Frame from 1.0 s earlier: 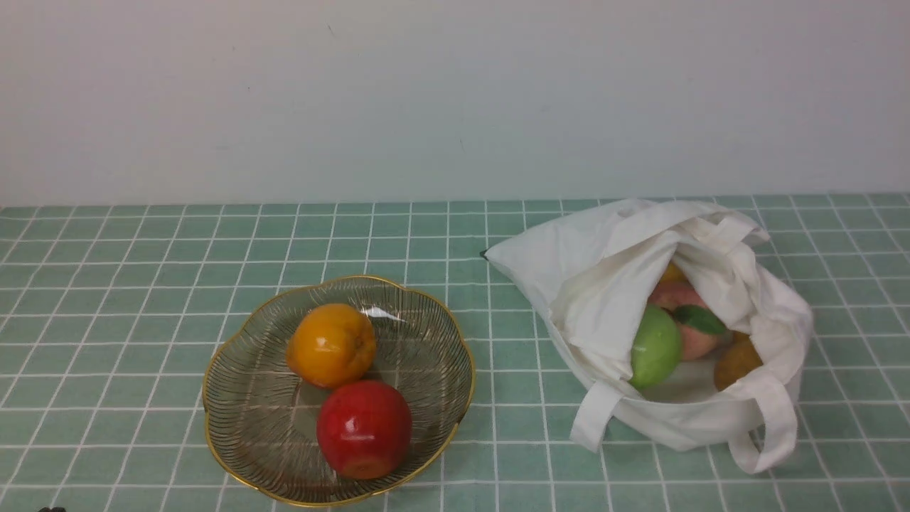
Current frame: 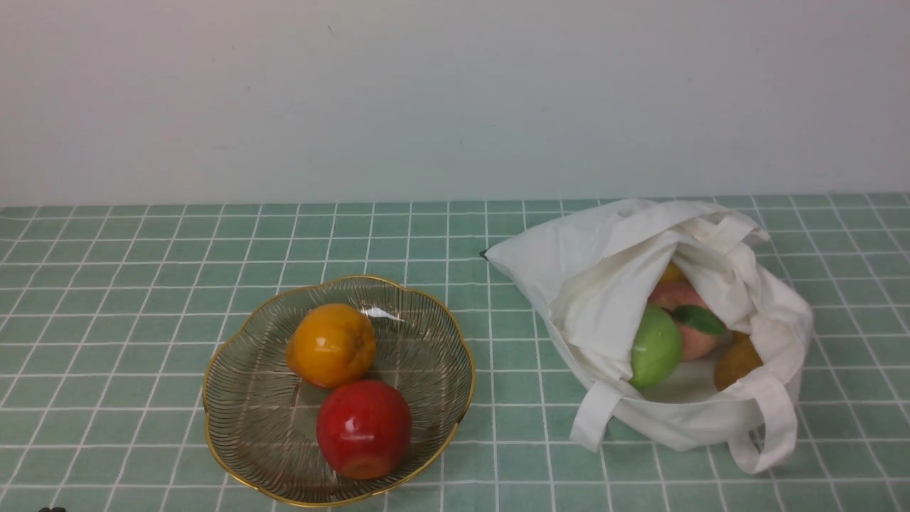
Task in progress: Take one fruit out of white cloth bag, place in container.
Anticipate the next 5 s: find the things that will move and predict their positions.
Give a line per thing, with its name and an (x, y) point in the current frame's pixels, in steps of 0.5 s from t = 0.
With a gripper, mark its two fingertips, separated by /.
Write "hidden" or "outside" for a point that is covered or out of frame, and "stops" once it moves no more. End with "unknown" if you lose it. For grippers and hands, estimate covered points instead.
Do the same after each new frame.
green apple: (644, 347) (644, 347) (644, 347) (644, 347) (644, 347) (644, 347) (651, 351) (657, 354) (611, 353) (531, 348) (450, 343)
robot's right gripper: outside outside outside outside (737, 347)/(737, 347) (657, 315)/(688, 308) (614, 341)/(678, 335) (609, 345)/(667, 341) (692, 305)/(760, 288) (638, 239)/(706, 219) (429, 338)/(486, 307)

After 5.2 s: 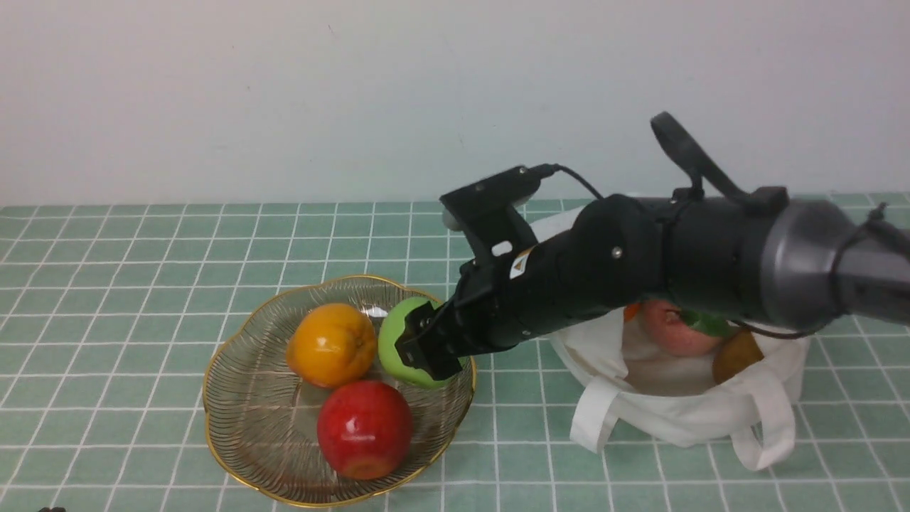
green apple: (418, 341) (408, 363) (409, 367) (413, 370) stops
red apple: (364, 428) (352, 430) (348, 431) (348, 434) (348, 438) stops
robot's right gripper: (408, 348)/(461, 317) (400, 370)/(462, 334) (613, 92)/(620, 89) outside outside outside outside outside stops

